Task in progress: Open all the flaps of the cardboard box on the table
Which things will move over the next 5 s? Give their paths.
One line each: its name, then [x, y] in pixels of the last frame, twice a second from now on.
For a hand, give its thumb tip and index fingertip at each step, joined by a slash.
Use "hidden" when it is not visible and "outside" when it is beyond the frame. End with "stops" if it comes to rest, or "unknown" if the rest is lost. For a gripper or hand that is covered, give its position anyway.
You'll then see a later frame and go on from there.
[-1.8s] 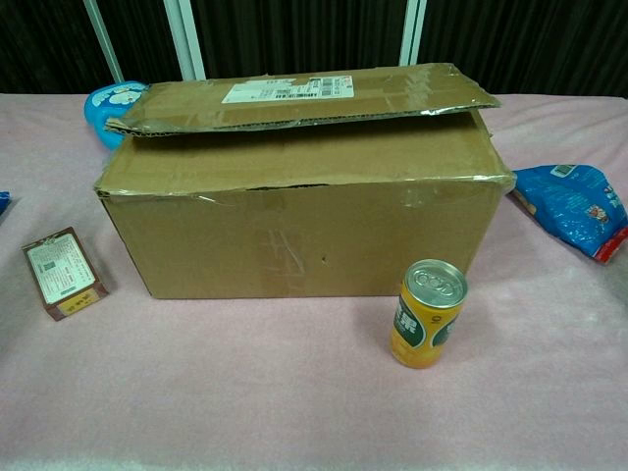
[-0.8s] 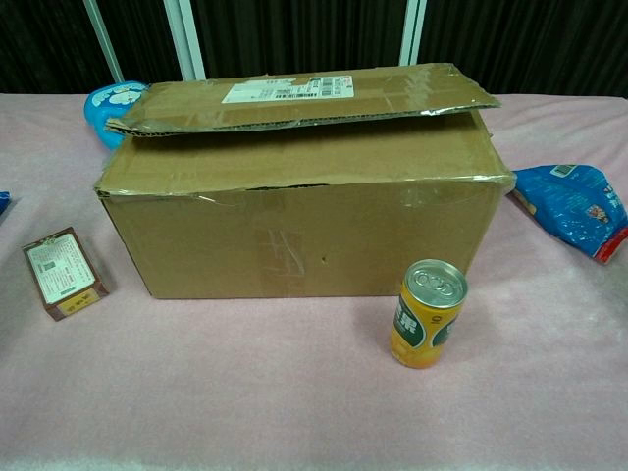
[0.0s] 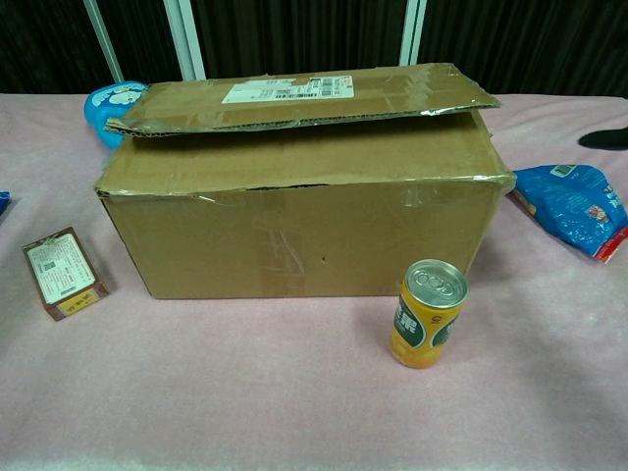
right robot hand: [581, 141]/[601, 29] [463, 102]/[465, 0] [459, 101]/[459, 0] [459, 129]/[446, 16] [427, 88]/[422, 3] [419, 1]/[417, 0] outside outside outside outside outside

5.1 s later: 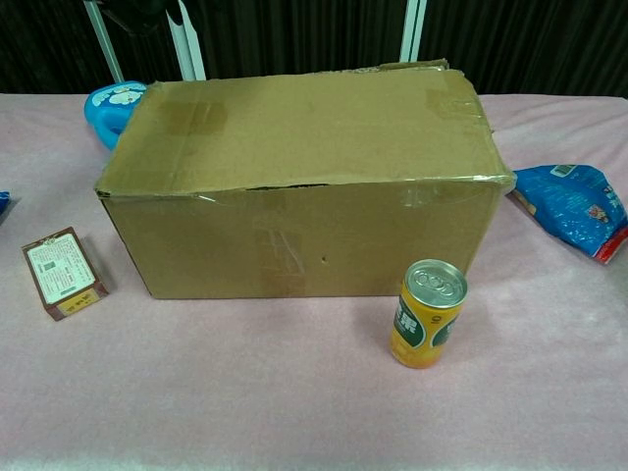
left robot hand: [140, 31]/[180, 23] [185, 76]/[234, 63] [199, 65]/[245, 59] [166, 15]/[213, 10] [181, 29]/[268, 24] [160, 53]/[271, 42] [72, 40]/[64, 0] outside outside outside outside
right robot hand: outside outside outside outside outside outside outside outside [533, 61]/[530, 0] [381, 48]/[340, 67] [310, 103]/[296, 154]

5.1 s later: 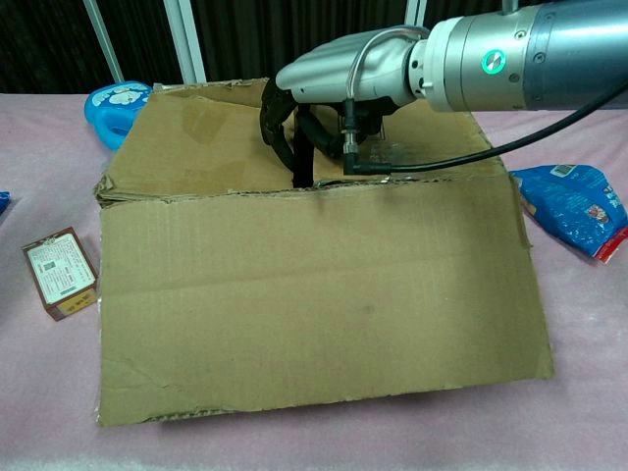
right robot hand: [302, 118]/[297, 172] [313, 124]/[310, 172] [331, 67]/[331, 105] [370, 12]/[375, 51] [424, 1]/[401, 14] outside outside outside outside outside outside

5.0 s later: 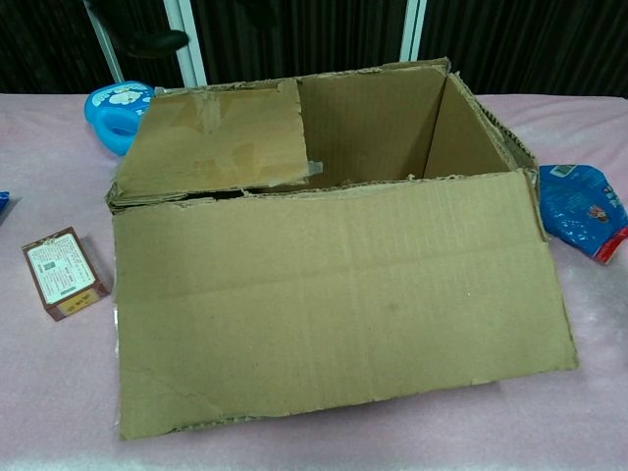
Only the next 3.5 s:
left robot hand: [185, 38]/[265, 25] [314, 87]/[344, 123] [307, 99]/[318, 146] [277, 26]/[298, 83] outside outside outside outside

